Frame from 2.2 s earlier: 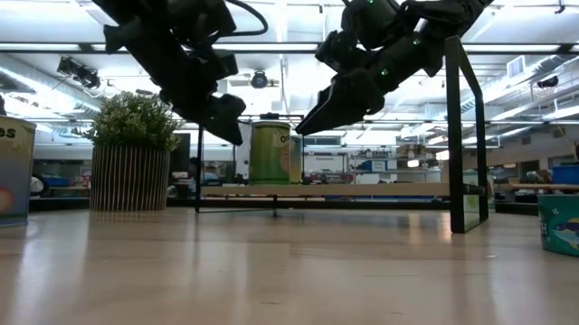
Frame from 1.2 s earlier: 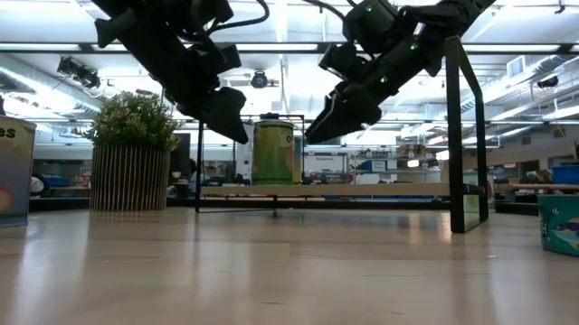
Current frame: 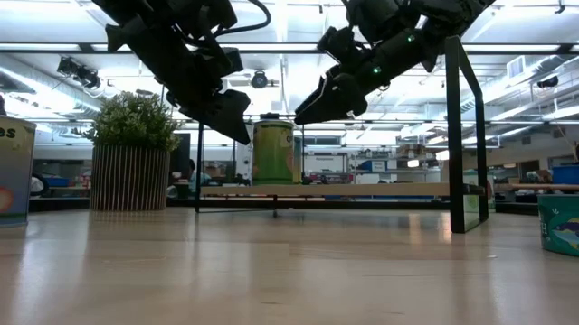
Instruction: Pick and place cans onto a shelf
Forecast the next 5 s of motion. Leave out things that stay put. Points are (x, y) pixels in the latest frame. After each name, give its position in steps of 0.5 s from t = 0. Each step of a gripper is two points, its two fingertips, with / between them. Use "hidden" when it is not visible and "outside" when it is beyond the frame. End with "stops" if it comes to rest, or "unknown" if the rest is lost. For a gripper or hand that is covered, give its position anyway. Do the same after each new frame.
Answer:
green fruit can: (273, 153) (274, 153) (274, 153) (274, 153) (275, 153) (275, 155) (274, 155) (273, 155) (269, 155) (266, 156) (258, 157)
robot's left gripper: (225, 130)/(250, 142) (227, 131)/(252, 142) (228, 131)/(253, 141) (228, 131)/(252, 142) (228, 131)/(252, 142) (222, 130)/(247, 143) (232, 132)/(257, 141) (235, 130)/(259, 140) (226, 133)/(247, 147) (212, 106)/(234, 110) (213, 106)/(232, 109)
robot's right gripper: (295, 122)/(296, 113) (294, 121)/(291, 105) (279, 87)/(277, 77) (278, 131)/(275, 112) (285, 143)/(283, 120) (292, 149)/(289, 124) (296, 149)/(293, 122) (291, 143)/(290, 117) (289, 142)/(289, 117) (277, 130)/(279, 106) (263, 141)/(267, 115)

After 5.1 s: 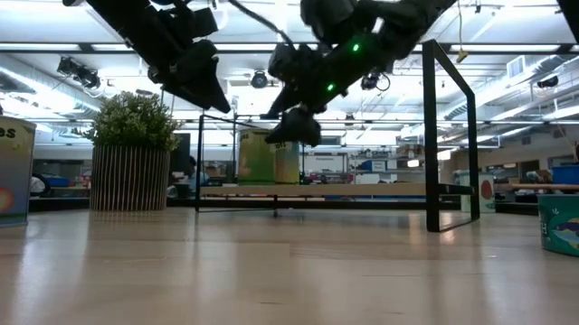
peaches can: (0, 171) (0, 171) (0, 171) (0, 171) (0, 171) (0, 171) (0, 171) (17, 172) (28, 172) (85, 154) (214, 115)
robot's left gripper: (211, 107)/(231, 110) (193, 114)/(198, 88) (71, 65)/(64, 18) outside outside outside outside (31, 148)/outside (55, 153)/(3, 162) (102, 144)/(70, 146) (220, 118)/(223, 102)
robot's right gripper: (267, 139)/(271, 112) (292, 94)/(294, 67) (326, 94)/(324, 72) (329, 100)/(325, 76) (325, 95)/(320, 72) (323, 93)/(317, 71) (324, 92)/(317, 69) (324, 91)/(317, 69) (325, 91)/(317, 69) (340, 84)/(329, 64) (374, 62)/(358, 55)

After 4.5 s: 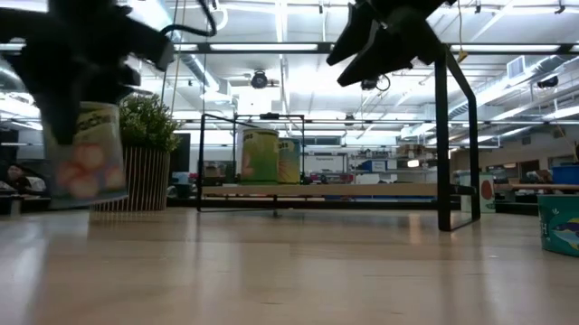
peaches can: (85, 154) (214, 115) (274, 115) (300, 126) (302, 139) (302, 148) (300, 150) (301, 151) stops
robot's left gripper: (102, 144)/(70, 146) (220, 118)/(223, 102) (277, 99)/(294, 83) (303, 131)/(316, 123) (300, 142)/(306, 138) (300, 142)/(305, 139) (301, 137)/(304, 141) (304, 134)/(306, 140) (305, 134)/(308, 140) (306, 135)/(309, 139) (310, 134)/(313, 138)
robot's right gripper: (340, 84)/(329, 64) (374, 62)/(358, 55) (393, 25)/(378, 28) (398, 34)/(382, 35) (399, 34)/(383, 35) (399, 34)/(383, 35) (398, 32)/(382, 34) stops

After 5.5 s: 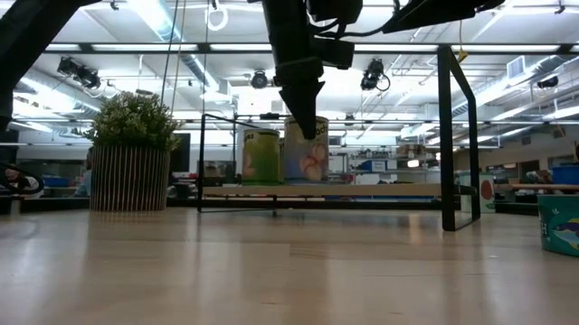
robot's left gripper: (311, 133)/(313, 139) (317, 128)/(314, 132) (325, 108)/(326, 116) (318, 73)/(319, 74) (287, 63)/(276, 59) (238, 78)/(224, 80) (212, 57)/(206, 42) (207, 46)/(203, 30) (209, 45)/(206, 28) stops
robot's right gripper: (397, 28)/(381, 31) (397, 28)/(381, 31) (396, 26)/(380, 29) (396, 26)/(380, 29) (395, 39)/(378, 42) (365, 54)/(353, 53) (330, 82)/(319, 80) (311, 118)/(298, 107) (298, 117)/(296, 108) (309, 103)/(307, 93) (334, 142)/(324, 137)

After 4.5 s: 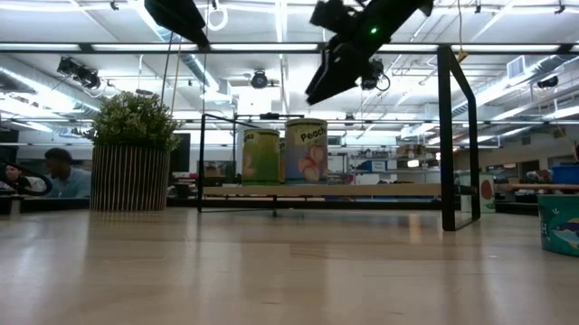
peaches can: (306, 151) (305, 152) (294, 152) (290, 152) (288, 153) (286, 153) (286, 153) (284, 153) (284, 152) (287, 152) (289, 152)
robot's left gripper: (209, 45)/(206, 27) (211, 43)/(209, 25) (211, 43)/(209, 24) (212, 42)/(210, 23) (214, 40)/(213, 19) (214, 45)/(218, 14) (217, 107)/(232, 102) (243, 110)/(259, 137) (245, 113)/(265, 137) stops
robot's right gripper: (309, 103)/(307, 93) (334, 142)/(324, 137) (309, 147)/(311, 145) (300, 140)/(313, 138) (307, 144)/(309, 138) (313, 151)/(312, 143) (309, 147)/(304, 140) (302, 139)/(296, 137) (310, 144)/(303, 141) (316, 146)/(312, 137) (306, 140)/(307, 133)

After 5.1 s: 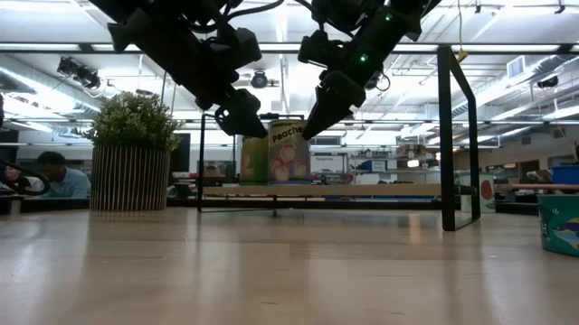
robot's left gripper: (247, 111)/(267, 134) (246, 113)/(267, 134) (247, 109)/(266, 133) (243, 108)/(258, 117) (201, 38)/outside outside outside outside outside outside outside
robot's right gripper: (304, 138)/(305, 131) (297, 132)/(301, 126) (290, 126)/(300, 121) (305, 84)/(311, 84) (340, 34)/(336, 42) (372, 6)/(358, 21) (372, 14)/(360, 22) (370, 5)/(355, 13) (369, 0)/(352, 12) stops

